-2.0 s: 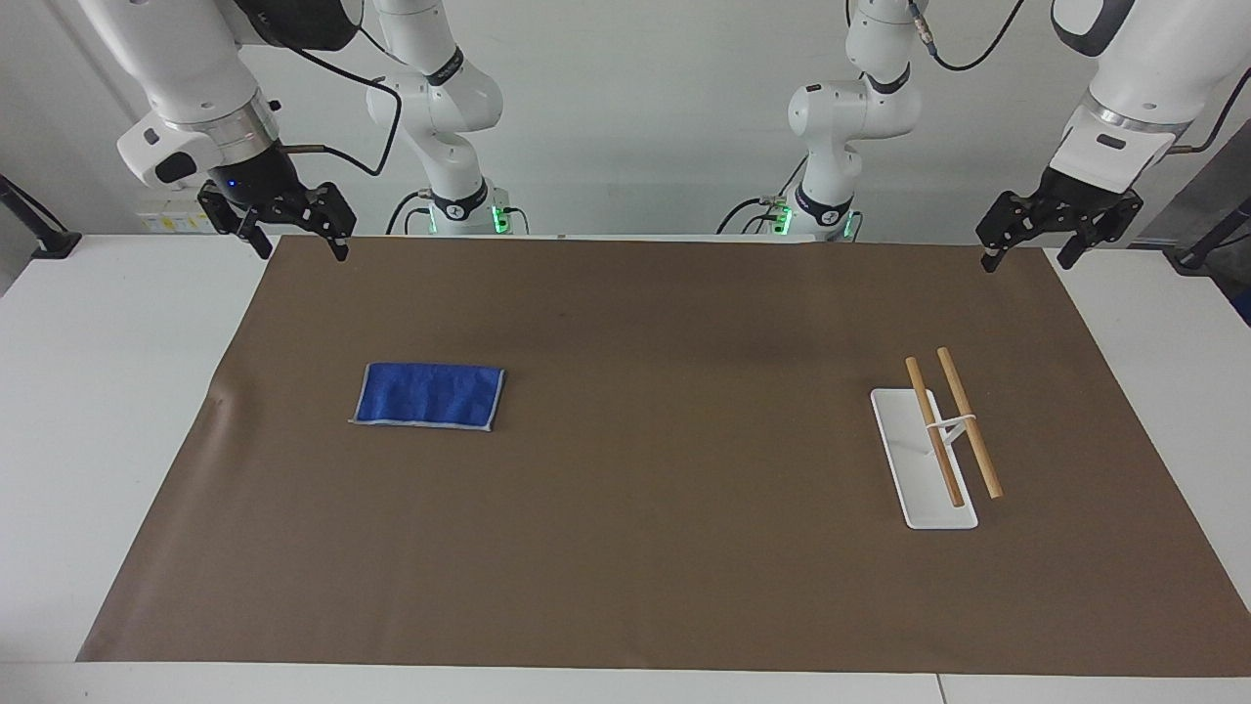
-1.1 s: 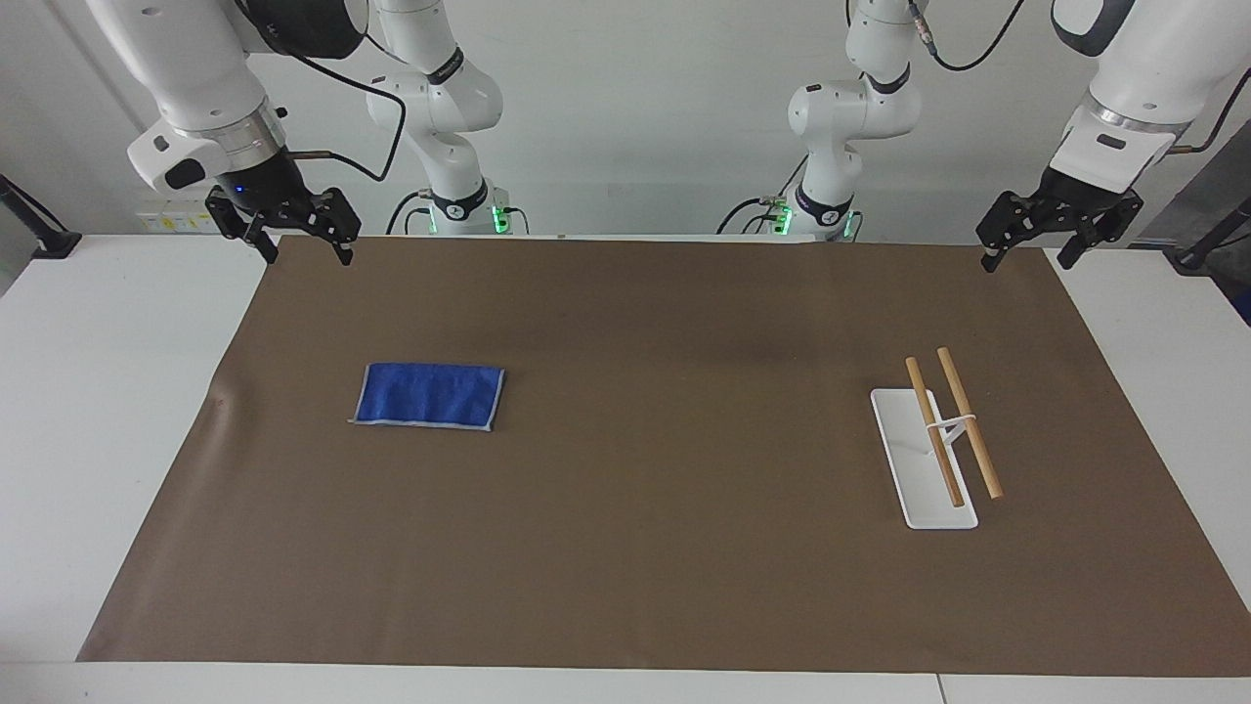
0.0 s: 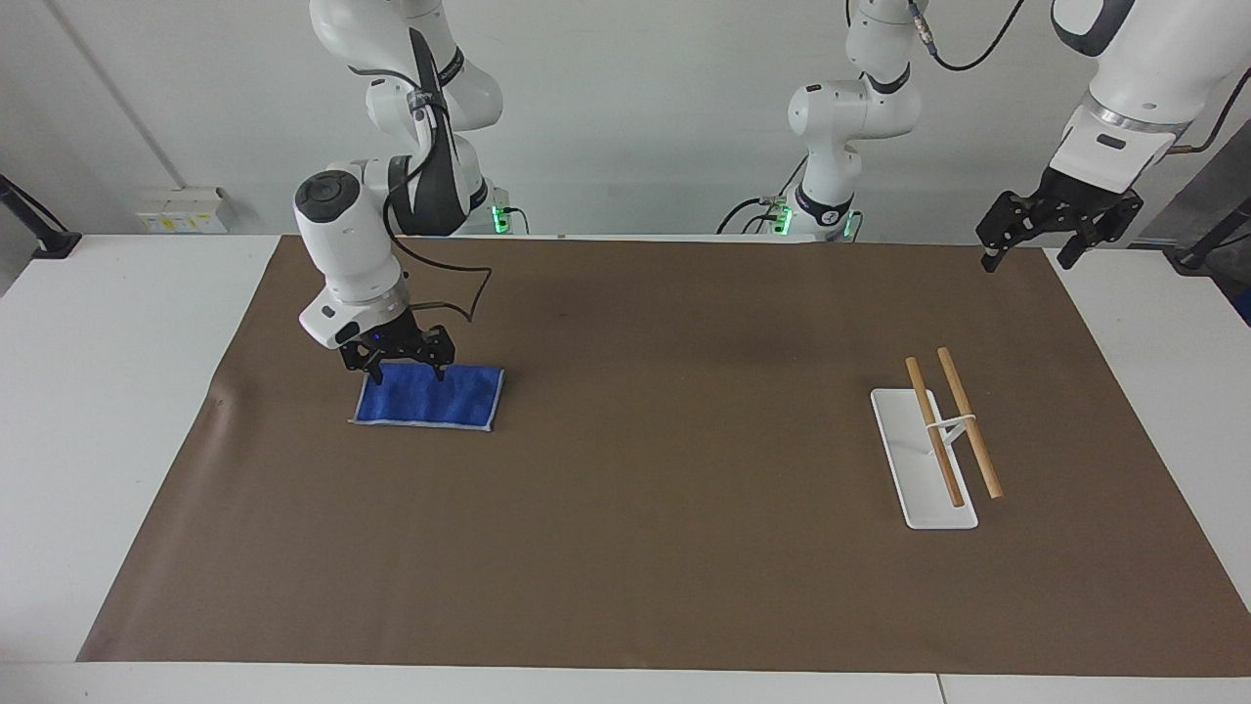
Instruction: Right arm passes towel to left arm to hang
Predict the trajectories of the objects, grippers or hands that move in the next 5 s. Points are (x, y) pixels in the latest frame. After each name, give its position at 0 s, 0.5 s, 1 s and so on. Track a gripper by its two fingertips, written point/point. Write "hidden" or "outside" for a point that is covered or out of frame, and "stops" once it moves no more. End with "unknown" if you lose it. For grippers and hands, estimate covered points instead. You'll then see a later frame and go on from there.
blue towel: (428, 395) (428, 395) (428, 396) (428, 399) (428, 401) (467, 417) (497, 415) (529, 408) (589, 390) (669, 370) (688, 359)
robot's left gripper: (993, 266)/(1063, 263) (993, 266)/(1063, 263) (993, 266)/(1063, 263) (993, 266)/(1063, 263) (993, 266)/(1063, 263) (993, 266)/(1063, 263) (993, 266)/(1063, 263) (991, 266)/(1062, 263) (934, 273)/(994, 270) (853, 313)/(871, 299) (789, 334)/(790, 316)
robot's right gripper: (380, 379)/(438, 376) (389, 396)/(441, 394) (389, 397)/(439, 397) (407, 402)/(426, 401) (421, 403)/(423, 403) (451, 400)/(454, 400) (487, 395)/(489, 395) (545, 380)/(547, 379) (607, 367)/(608, 366) (669, 344)/(669, 344) (683, 340)/(683, 340)

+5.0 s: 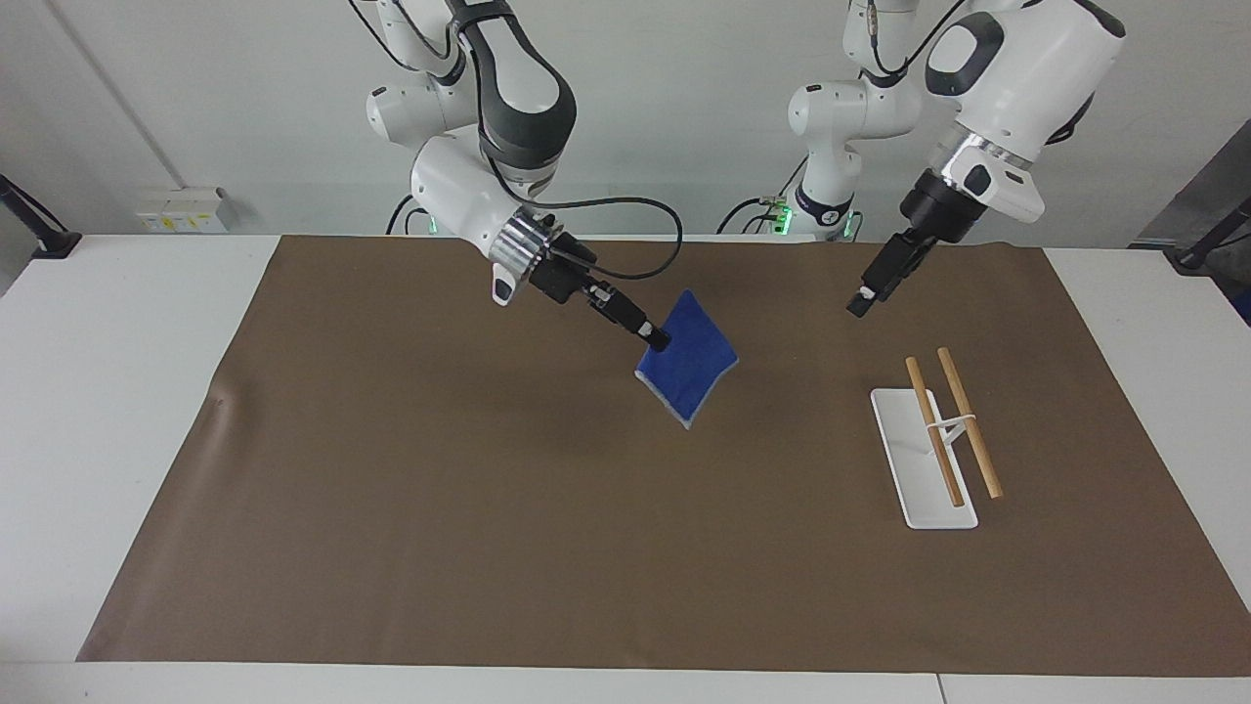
blue towel: (686, 360) (714, 348) (717, 346) (717, 346) (717, 346) (717, 344) (721, 340) (722, 341) (770, 377) (812, 403) (871, 423)
robot's left gripper: (792, 332)/(793, 314) (770, 352)/(765, 333) (777, 367)/(772, 355) (776, 371)/(774, 366) (775, 374)/(768, 357) (757, 373)/(754, 360) (754, 369)/(754, 369) (761, 372)/(761, 371) (788, 388)/(788, 388) (851, 422)/(851, 421) (942, 441)/(942, 440)
robot's right gripper: (683, 340)/(683, 340) (693, 333)/(693, 334) (693, 333)/(693, 334) (693, 333)/(693, 334) (693, 333)/(693, 334) (695, 331)/(695, 331) (701, 326)/(701, 327) (692, 330)/(693, 332) (629, 368)/(662, 355) (534, 408)/(585, 392) (410, 413)/(475, 400)

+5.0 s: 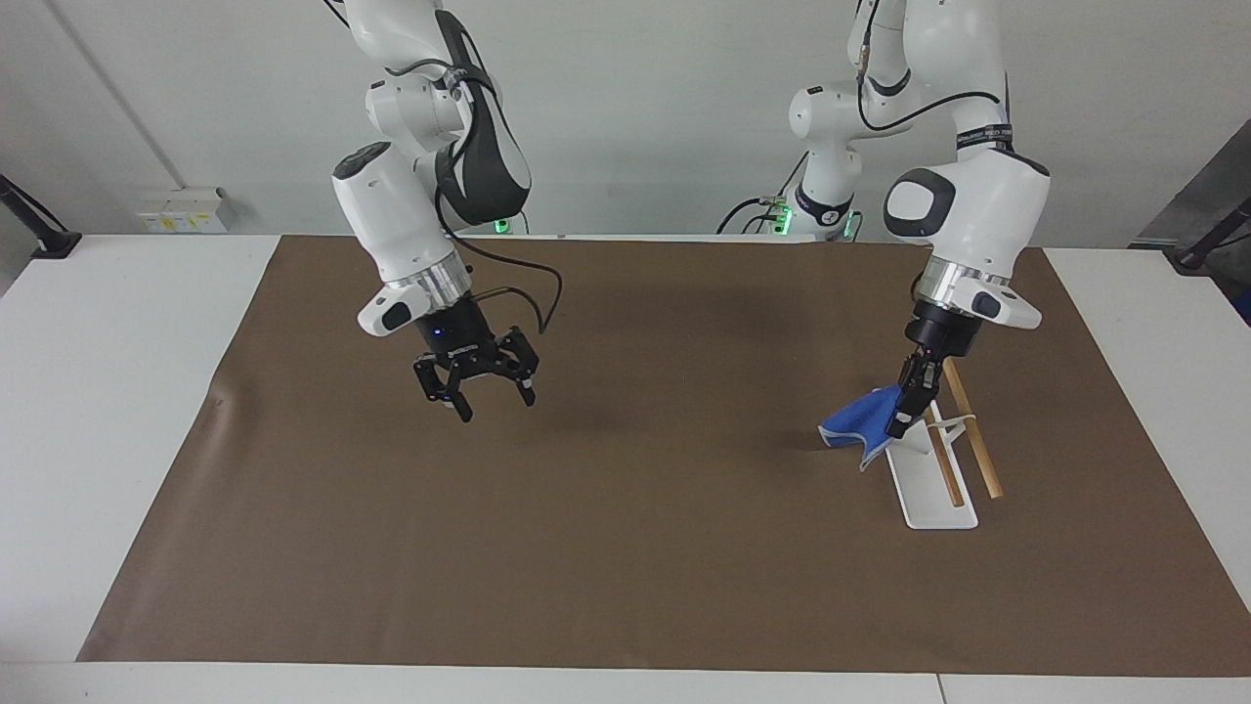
blue towel: (866, 422) (934, 431) (954, 436) (966, 432) (977, 430) (977, 430) (959, 430) (957, 430) (934, 430) stops
robot's left gripper: (936, 440)/(936, 440) (997, 441)/(997, 441) (1033, 439)/(1032, 438) (1056, 436)/(1055, 435) (1058, 436)/(1058, 435) (1062, 436)/(1061, 436) (1037, 435)/(1037, 435) (1038, 440)/(1032, 425) (1050, 437)/(1039, 414) (1028, 427)/(1039, 407) (1054, 373)/(1083, 352)
robot's right gripper: (417, 414)/(481, 401) (329, 354)/(401, 350) (264, 266)/(335, 271) (275, 259)/(344, 265) (276, 259)/(345, 265) stops

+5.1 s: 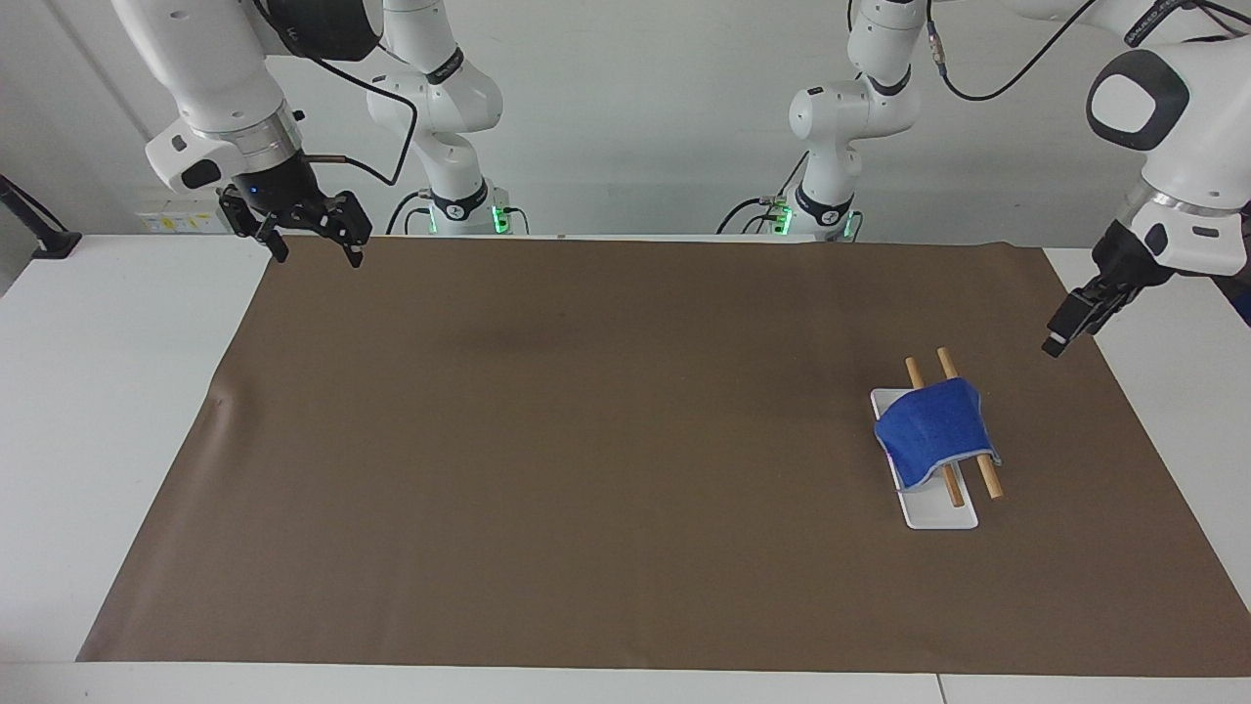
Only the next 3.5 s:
robot's left gripper: (1055, 354)/(1088, 333) (1023, 322)/(1075, 307) (1006, 310)/(1071, 297) (999, 306)/(1066, 296) (989, 298)/(1058, 290) (968, 291)/(1036, 287) stops

